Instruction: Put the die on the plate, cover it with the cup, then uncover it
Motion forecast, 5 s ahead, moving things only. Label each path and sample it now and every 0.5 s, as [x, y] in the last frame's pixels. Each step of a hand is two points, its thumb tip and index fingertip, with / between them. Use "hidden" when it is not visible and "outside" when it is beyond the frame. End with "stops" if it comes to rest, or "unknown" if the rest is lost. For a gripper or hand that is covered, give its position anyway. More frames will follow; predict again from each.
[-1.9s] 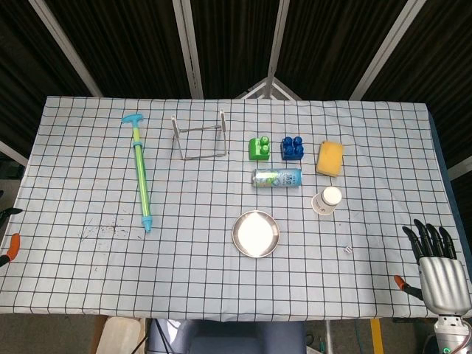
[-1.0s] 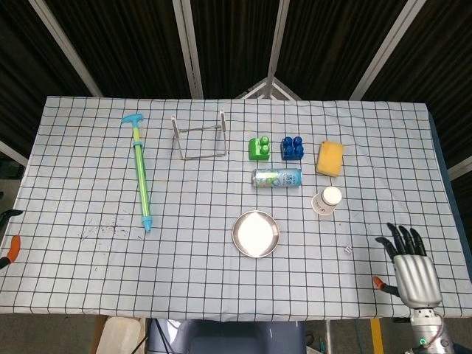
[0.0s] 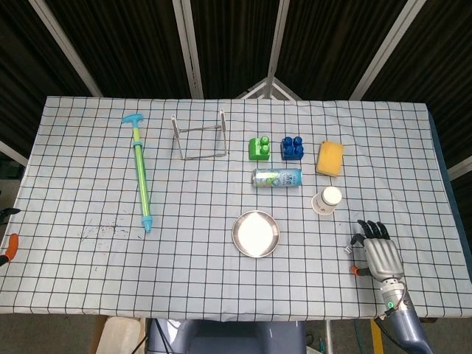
small white die: [348, 250] [348, 250] [349, 249] [351, 248] [352, 247] [352, 247] [352, 246] [350, 242] [322, 231] [278, 226] [257, 233]
right robot hand: [352, 267]/[352, 243] [344, 258]/[345, 240] [345, 250]/[347, 238] [349, 251]/[350, 239] [352, 251]/[353, 240] [352, 251]/[352, 242] [352, 250]/[352, 242] [350, 246]/[351, 238] [322, 235]/[322, 227] [280, 230]/[277, 222] [258, 237]/[256, 229]

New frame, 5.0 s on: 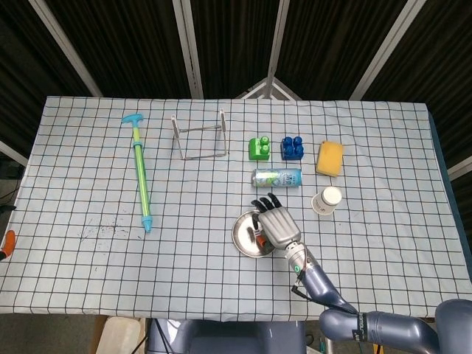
left robot hand: [11, 232]/[15, 208] [13, 232]/[18, 209] [15, 232]/[20, 209] [15, 232]/[20, 209] [16, 232]/[21, 209] [17, 232]/[23, 209] stops
right robot hand: [258, 237]/[256, 229] [258, 237]/[255, 230] [258, 242]/[250, 227] [268, 237]/[259, 213] [301, 213]/[295, 174] [310, 214]/[305, 180] [321, 210]/[318, 182] [328, 207]/[326, 185] [331, 207]/[330, 186] [333, 208]/[332, 188] [327, 208]/[326, 190]

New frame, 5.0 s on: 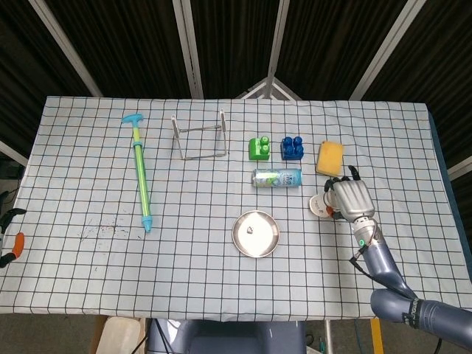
white paper cup: [324, 204] [298, 213] [277, 236] [257, 234] [251, 233] [251, 235] [254, 235] [257, 234] [258, 233] [256, 234] [249, 232]
right robot hand: [327, 208]/[326, 190] [304, 221]/[299, 202] [284, 246]/[276, 227] [264, 242]/[255, 224] [256, 240]/[246, 224] [256, 242]/[246, 225] [260, 243]/[246, 220] [264, 242]/[249, 217] [265, 241]/[253, 221] [263, 242]/[252, 223] [253, 240]/[242, 222]

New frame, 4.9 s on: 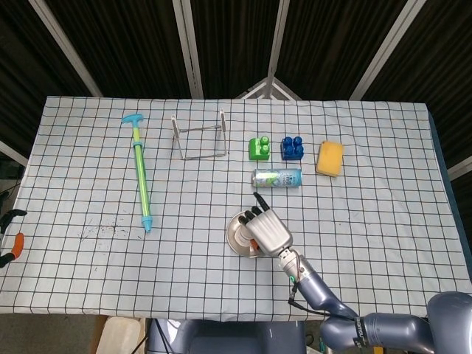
white paper cup: [247, 233] [256, 230] [255, 232] [248, 231] [250, 217] [256, 213] [258, 222] [249, 230] [251, 214] [272, 197] [324, 184]
round metal plate: [249, 234] [254, 229] [254, 229] [251, 230] [253, 222] [257, 219] [260, 217] stops
right robot hand: [251, 240]/[240, 223] [261, 238]/[251, 219] [261, 241]/[250, 222] [252, 239]/[241, 221] [255, 223]/[245, 205] [262, 219]/[253, 201] [263, 231]/[253, 211] [253, 241]/[240, 221] [253, 224]/[244, 203] [272, 208]/[266, 186] [316, 192]/[319, 171]

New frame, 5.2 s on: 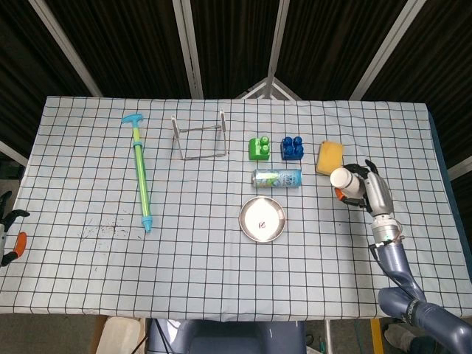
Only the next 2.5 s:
white paper cup: [347, 182] [355, 195] [344, 191] [333, 198] [343, 198] [343, 198]
right robot hand: [336, 189]/[344, 167] [343, 199]/[353, 180] [331, 194]/[342, 176] [319, 205]/[328, 178] [328, 197]/[350, 159] [349, 220]/[364, 175]

